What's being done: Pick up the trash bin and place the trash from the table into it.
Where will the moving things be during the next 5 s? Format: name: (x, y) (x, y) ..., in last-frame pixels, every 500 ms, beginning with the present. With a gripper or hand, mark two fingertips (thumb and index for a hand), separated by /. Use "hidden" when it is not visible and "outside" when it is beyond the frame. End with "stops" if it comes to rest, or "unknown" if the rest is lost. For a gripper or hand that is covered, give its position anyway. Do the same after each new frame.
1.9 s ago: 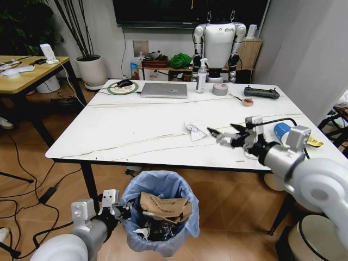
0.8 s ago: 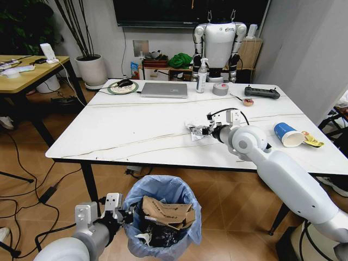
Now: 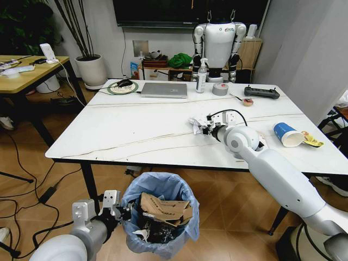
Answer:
crumpled white tissue: (198, 125) (194, 111) (176, 142) (158, 173) (156, 194) (160, 204) (162, 207) (163, 210) (161, 213) stops
clear plastic packaging: (257, 145) (257, 145) (257, 145) (257, 145) (257, 145) (257, 145) (254, 145) (245, 145) (235, 145) stops
blue paper cup: (289, 135) (289, 135) (289, 135) (289, 135) (289, 135) (289, 135) (287, 135) (277, 135) (267, 135) stops
yellow snack wrapper: (311, 140) (311, 140) (311, 140) (311, 140) (311, 140) (311, 140) (308, 140) (298, 140) (288, 140) (284, 140) (284, 140)
robot's right gripper: (205, 126)/(200, 127) (198, 113)/(198, 113) (174, 144)/(174, 144) (168, 183)/(168, 183) (174, 179)/(168, 194) (225, 124)/(203, 132) (254, 134)/(228, 137) (254, 139)/(229, 140) (254, 140)/(230, 142) (247, 143)/(225, 147) (243, 148)/(225, 151)

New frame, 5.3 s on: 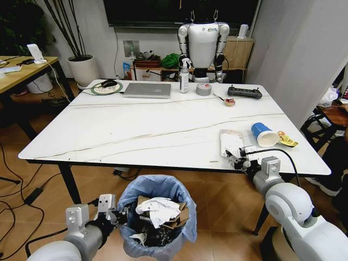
trash bin with blue liner: (157, 217) (157, 216) (157, 213) (155, 210) (157, 209) (158, 210) (159, 211) stops
crumpled white tissue: (158, 210) (158, 209) (158, 207) (156, 203) (156, 203) (157, 204) (158, 205) stops
clear plastic packaging: (232, 144) (228, 145) (227, 134) (181, 132) (152, 184) (161, 186) (168, 188) stops
robot's left gripper: (130, 204)/(131, 204) (130, 203)/(130, 203) (130, 200)/(130, 200) (128, 197)/(128, 197) (130, 196)/(130, 196) (132, 198)/(133, 197) (132, 199)/(132, 199) stops
robot's right gripper: (239, 150)/(228, 152) (232, 152)/(232, 152) (232, 140)/(232, 140) (195, 143)/(195, 143) (178, 183)/(178, 184) (180, 187)/(180, 191) (196, 147)/(186, 165) (260, 119)/(239, 118) (268, 135)/(247, 131) (271, 139)/(252, 133) (266, 136)/(255, 133)

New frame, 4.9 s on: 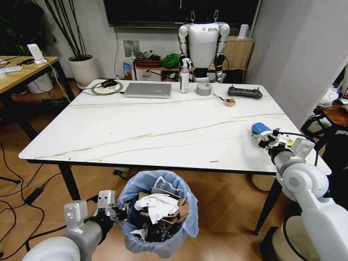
blue paper cup: (265, 135) (264, 134) (258, 121) (200, 130) (170, 168) (156, 188) (146, 186) (144, 188) (146, 186) stops
yellow snack wrapper: (284, 140) (284, 140) (284, 140) (284, 140) (284, 140) (284, 140) (284, 140) (284, 140) (272, 140) (234, 139) (238, 139)
robot's right gripper: (268, 136)/(254, 133) (261, 134)/(258, 134) (257, 126)/(257, 126) (197, 143)/(197, 143) (180, 179)/(180, 179) (178, 190)/(173, 199) (212, 151)/(194, 163) (245, 145)/(222, 149) (249, 146)/(225, 150) (255, 146)/(232, 146) (261, 144)/(243, 135)

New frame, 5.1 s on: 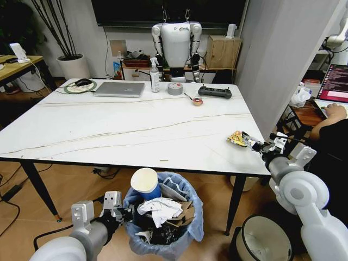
yellow snack wrapper: (239, 139) (238, 139) (238, 139) (238, 139) (239, 141) (223, 144) (196, 147) (171, 174) (167, 191) (169, 194) (168, 197)
human hand: (340, 106)/(333, 104) (339, 106)/(332, 104) (339, 106)/(332, 104) (339, 106)/(332, 104) (339, 106)/(331, 104) (339, 106)/(331, 104) (339, 107)/(332, 104) (339, 107)/(332, 104) (329, 105)/(321, 103) stops
robot's right gripper: (263, 142)/(244, 134) (262, 150)/(243, 142) (261, 149)/(244, 142) (255, 147)/(247, 144) (252, 146)/(252, 146) (246, 132)/(246, 132) (208, 138)/(208, 138) (182, 163)/(182, 163) (181, 178)/(181, 178) (182, 181)/(178, 186) (201, 157)/(185, 170)

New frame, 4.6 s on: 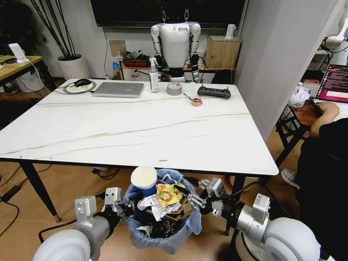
trash bin with blue liner: (162, 210) (159, 212) (157, 214) (157, 213) (158, 212) (155, 212) (151, 213) (150, 214) (148, 214) (147, 215) (145, 217)
crumpled white tissue: (159, 206) (157, 208) (154, 210) (154, 209) (155, 208) (153, 208) (150, 209) (148, 210) (146, 210) (145, 210) (143, 212)
clear plastic packaging: (171, 186) (168, 187) (165, 188) (166, 188) (167, 187) (164, 187) (161, 189) (159, 190) (156, 190) (155, 191) (152, 193)
blue paper cup: (146, 182) (144, 183) (142, 184) (143, 184) (143, 183) (141, 183) (138, 185) (136, 187) (134, 188) (133, 189) (131, 191)
yellow snack wrapper: (169, 195) (168, 197) (167, 200) (167, 199) (168, 197) (166, 197) (162, 199) (160, 200) (158, 199) (157, 200) (155, 201)
human hand: (326, 104)/(318, 102) (326, 104)/(318, 102) (326, 104)/(318, 103) (328, 103)/(320, 101) (329, 102)/(322, 100) (331, 100)/(324, 97) (334, 97)/(327, 94) (337, 93)/(329, 91) (339, 90)/(331, 88) (342, 86)/(334, 84) (344, 83)/(336, 82)
robot's left gripper: (136, 198)/(136, 198) (134, 200)/(135, 200) (131, 200)/(131, 200) (132, 199)/(132, 199) (133, 198)/(134, 198) (131, 198)/(131, 198) (126, 200)/(127, 200) (125, 203)/(126, 203) (123, 204)/(123, 204) (122, 206)/(123, 206) (119, 208)/(120, 208)
robot's right gripper: (183, 180)/(177, 187) (207, 153)/(189, 165) (257, 153)/(231, 153) (263, 157)/(235, 156) (261, 157)/(234, 156) (261, 156)/(234, 154) (260, 158)/(233, 156) (259, 160)/(233, 158) (259, 165)/(234, 163) (261, 166)/(236, 163) (262, 167)/(236, 165)

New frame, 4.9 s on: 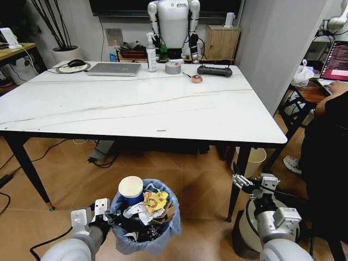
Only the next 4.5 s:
trash bin with blue liner: (146, 217) (141, 218) (136, 220) (132, 221) (129, 223) (127, 225) (126, 227) (124, 228) stops
crumpled white tissue: (144, 212) (139, 213) (134, 214) (131, 215) (127, 217) (125, 218) (124, 219) (122, 220) stops
clear plastic packaging: (153, 193) (148, 195) (143, 196) (139, 197) (136, 200) (134, 202) (133, 203) (131, 204) stops
blue paper cup: (132, 191) (128, 193) (124, 195) (120, 196) (117, 199) (116, 201) (114, 202) (113, 203) stops
yellow snack wrapper: (156, 201) (151, 202) (146, 203) (142, 204) (139, 207) (137, 208) (135, 209) (134, 210) stops
robot's left gripper: (120, 208)/(121, 208) (114, 210)/(115, 210) (111, 213)/(112, 213) (108, 213)/(109, 213) (104, 216)/(105, 216) (103, 218)/(104, 217) (102, 219)/(102, 219) (100, 221)/(101, 221) stops

